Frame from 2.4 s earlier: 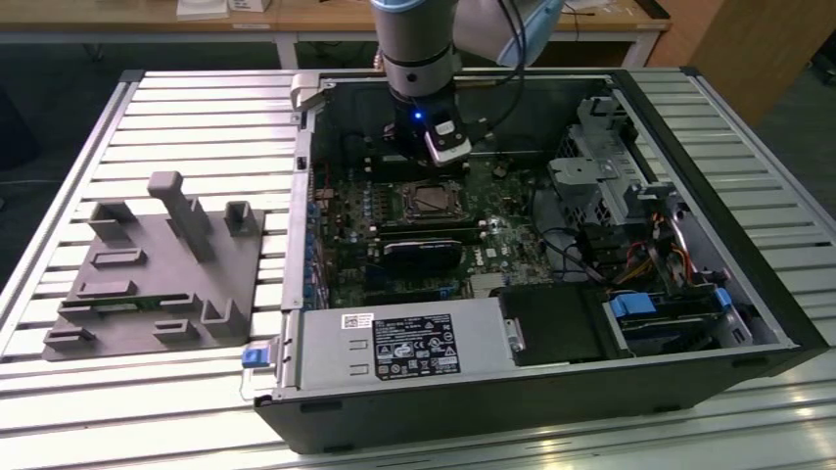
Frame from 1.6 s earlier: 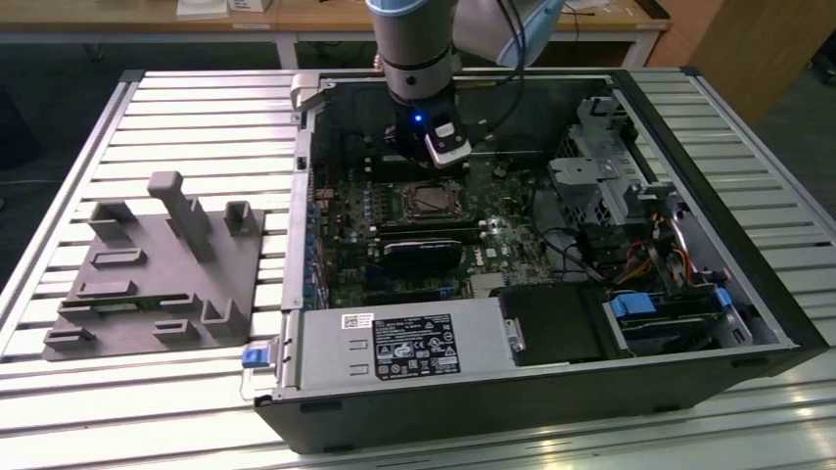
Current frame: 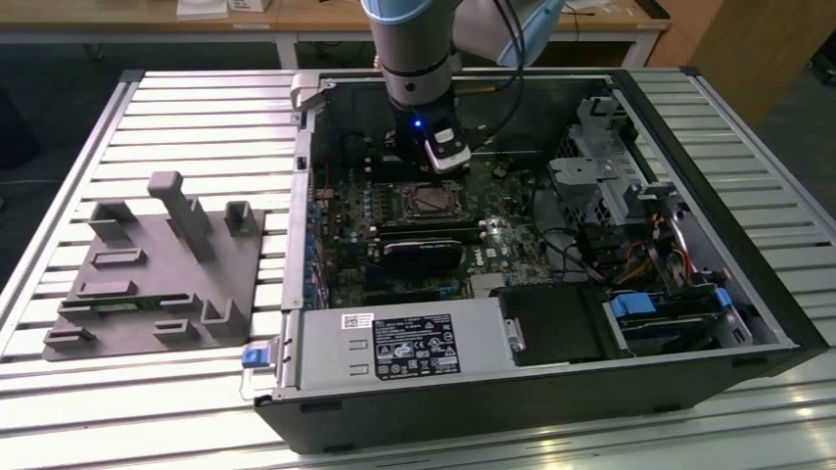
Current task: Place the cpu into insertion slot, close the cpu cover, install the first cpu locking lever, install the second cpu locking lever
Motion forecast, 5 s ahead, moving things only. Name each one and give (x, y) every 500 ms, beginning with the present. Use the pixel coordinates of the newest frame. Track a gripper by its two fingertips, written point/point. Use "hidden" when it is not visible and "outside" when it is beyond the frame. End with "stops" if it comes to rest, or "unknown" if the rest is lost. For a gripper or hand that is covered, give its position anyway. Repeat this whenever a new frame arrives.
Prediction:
gripper: (436, 186)/(436, 186) (437, 184)/(436, 184) (437, 180)/(437, 180) (437, 180)/(437, 180) (435, 182)/(434, 182) (434, 185)/(433, 185) (434, 189)/(433, 189) (435, 196)/(434, 196) (435, 202)/(435, 202) stops

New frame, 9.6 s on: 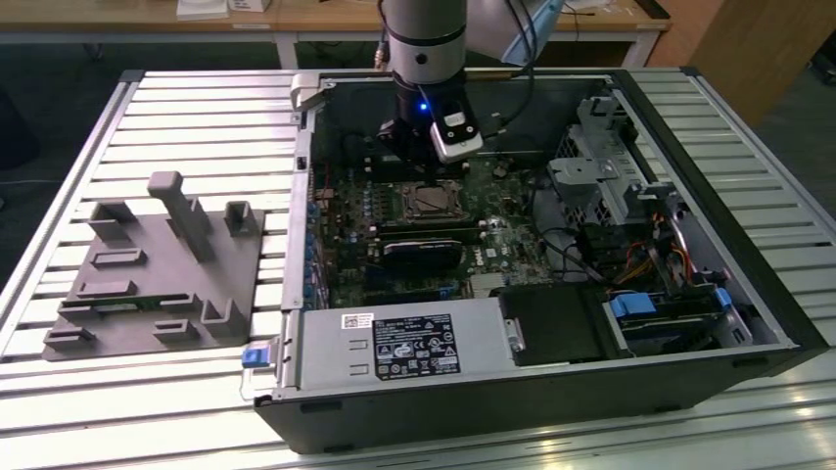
gripper: (433, 191)/(432, 191) (432, 191)/(432, 191) (432, 190)/(432, 189) (432, 189)/(432, 189) (433, 192)/(432, 192) (434, 198)/(433, 198) (435, 204)/(435, 204) (436, 210)/(436, 210) (437, 214)/(436, 214) stops

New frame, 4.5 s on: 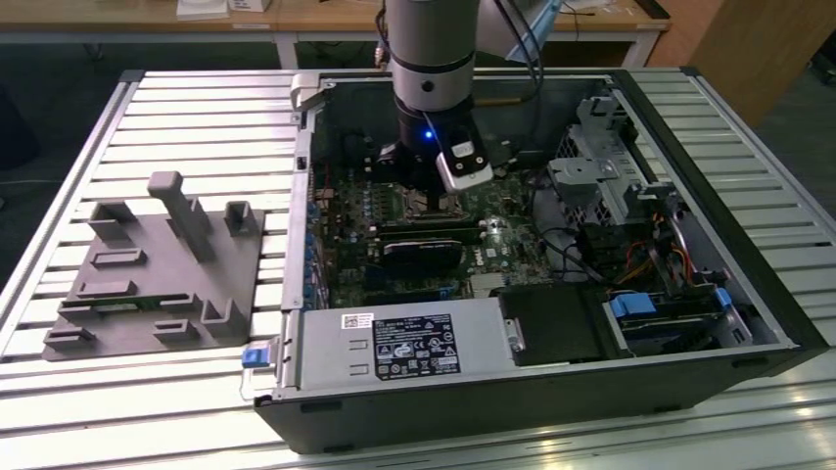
gripper: (435, 215)/(435, 215) (431, 216)/(430, 216) (426, 220)/(426, 220) (422, 223)/(422, 223) (418, 225)/(418, 225) stops

